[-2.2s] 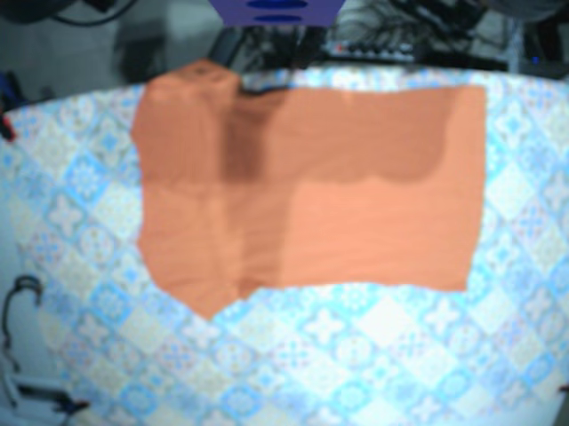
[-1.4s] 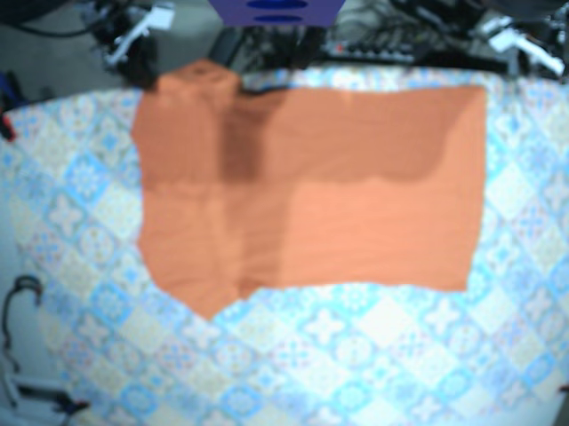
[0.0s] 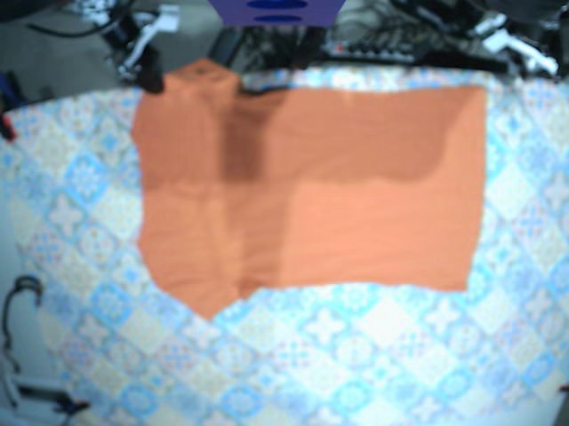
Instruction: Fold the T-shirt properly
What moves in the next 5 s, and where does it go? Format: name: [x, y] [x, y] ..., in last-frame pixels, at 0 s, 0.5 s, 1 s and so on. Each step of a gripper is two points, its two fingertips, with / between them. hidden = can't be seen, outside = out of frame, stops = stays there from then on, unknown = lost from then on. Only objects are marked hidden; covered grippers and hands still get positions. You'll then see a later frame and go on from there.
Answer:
robot's left gripper: [533, 74]/[523, 57] [530, 70]/[520, 52] [530, 77]/[519, 59] [528, 73]/[518, 55] [523, 84]/[512, 67] [516, 100]/[506, 82] [501, 93]/[493, 75] [490, 98]/[482, 80] [486, 75]/[479, 57] [481, 83]/[473, 65] [491, 93]/[482, 75]
robot's right gripper: [152, 80]/[152, 98] [150, 89]/[150, 107] [149, 97]/[149, 115] [150, 94]/[150, 109] [150, 115]/[150, 116] stops

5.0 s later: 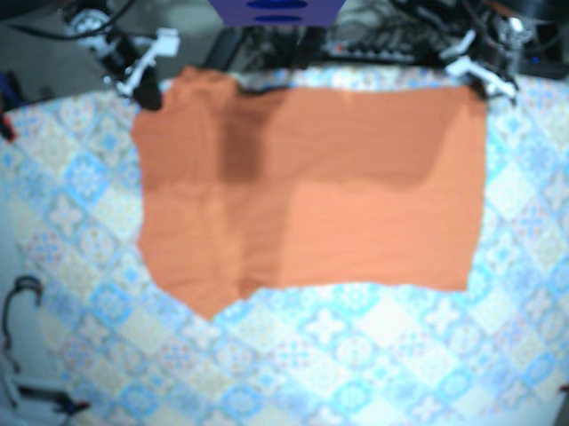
orange T-shirt: [306, 189] [306, 189] [306, 189] [306, 189] [305, 189] [305, 190] [305, 190] [305, 190] [303, 188] [297, 185] [297, 166]
robot's left gripper: [491, 93]/[482, 75] [493, 95]/[484, 78] [484, 89]/[475, 71] [487, 102]/[478, 84] [488, 108]/[479, 90] [495, 119]/[485, 102] [492, 121]/[481, 104] [486, 113]/[485, 111] [486, 105]/[485, 104] [491, 100]/[490, 98] [498, 85]/[497, 83]
robot's right gripper: [151, 114]/[151, 115] [151, 114]/[151, 115] [151, 114]/[151, 115] [151, 109]/[151, 110] [151, 110]/[151, 111] [151, 110]/[151, 111] [151, 110]/[151, 110] [151, 109]/[151, 110] [149, 103]/[149, 103] [121, 101]/[121, 102] [119, 81]/[119, 82]

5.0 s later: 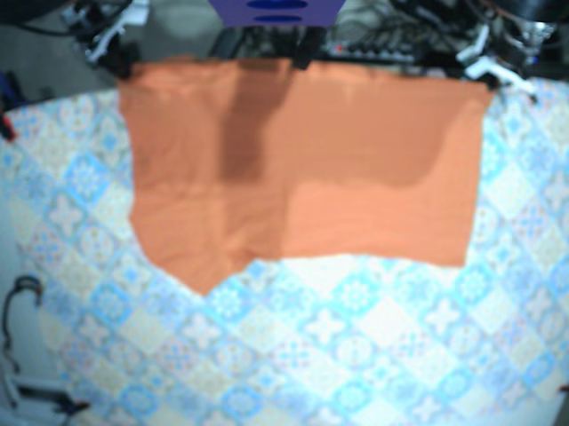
orange T-shirt: [297, 166] [296, 167] [296, 171] [300, 178] [300, 181] [303, 183] [306, 185] stops
robot's left gripper: [498, 85]/[497, 83] [498, 79]/[497, 77] [500, 96]/[499, 95] [500, 102]/[499, 101] [500, 115]/[498, 114] [501, 129]/[500, 128] [501, 131]/[500, 129] [502, 143]/[501, 142] [503, 156]/[502, 154] [499, 157]/[498, 155] [497, 158]/[496, 156]
robot's right gripper: [119, 81]/[119, 82] [115, 78]/[114, 78] [115, 101]/[114, 102] [129, 126]/[129, 126] [128, 131]/[128, 132] [145, 145]/[145, 146] [143, 154]/[143, 155] [146, 147]/[146, 148] stops

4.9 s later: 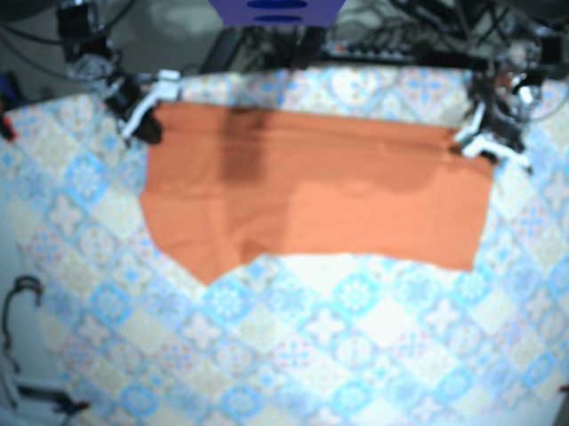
robot's left gripper: [497, 158]/[496, 156] [498, 159]/[495, 154] [503, 167]/[490, 148] [507, 171]/[490, 145] [518, 177]/[500, 152] [511, 189]/[491, 166] [515, 180]/[495, 158] [516, 189]/[496, 166] [510, 186]/[490, 162] [526, 146]/[505, 121] [524, 142]/[504, 117]
robot's right gripper: [150, 147]/[150, 148] [150, 154]/[149, 155] [150, 149]/[149, 161] [149, 149]/[147, 162] [145, 151]/[144, 164] [141, 154]/[139, 167] [141, 154]/[139, 167] [128, 164]/[126, 177] [115, 168]/[112, 181] [113, 134]/[108, 147] [118, 102]/[113, 115]

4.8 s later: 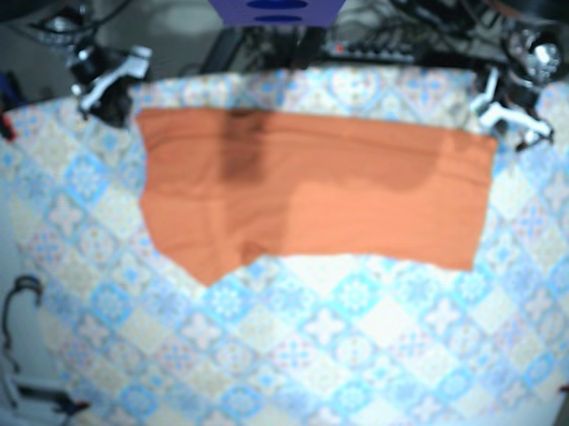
robot's left gripper: [524, 143]/[503, 118] [521, 124]/[502, 99] [519, 129]/[500, 105] [520, 129]/[500, 105] [520, 129]/[500, 105] [520, 129]/[500, 105] [520, 132]/[500, 108] [508, 146]/[491, 120] [513, 147]/[497, 121] [504, 153]/[489, 129] [498, 144]/[489, 128]
robot's right gripper: [117, 117]/[112, 130] [131, 90]/[128, 103] [145, 97]/[141, 110] [154, 114]/[150, 127] [161, 102]/[157, 115] [160, 109]/[156, 122] [162, 113]/[162, 115] stops

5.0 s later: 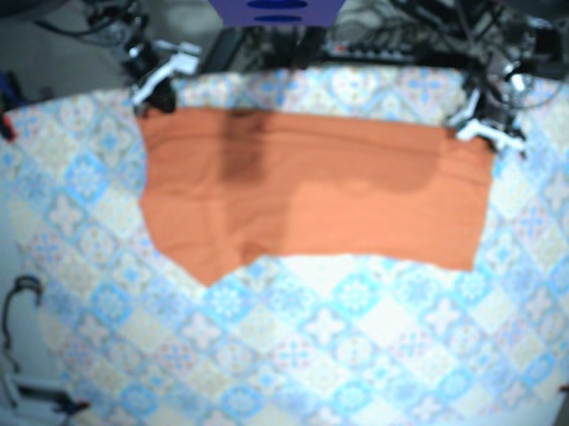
orange T-shirt: [308, 189] [308, 188] [309, 185] [312, 177] [315, 167] [316, 164] stops
robot's left gripper: [498, 145]/[488, 128] [493, 135]/[492, 134] [491, 124]/[490, 123] [495, 108]/[494, 106] [499, 97]/[498, 96] [498, 86]/[497, 85] [497, 81]/[496, 79] [497, 78]/[496, 77] [501, 88]/[493, 73] [507, 98]/[492, 72] [509, 97]/[493, 69]
robot's right gripper: [164, 113]/[163, 114] [164, 112]/[163, 114] [164, 104]/[163, 105] [162, 98]/[162, 99] [150, 95]/[150, 95] [146, 94]/[146, 94] [146, 94]/[146, 94] [146, 94]/[146, 94] [146, 91]/[145, 97] [146, 81]/[145, 87] [118, 71]/[116, 77]

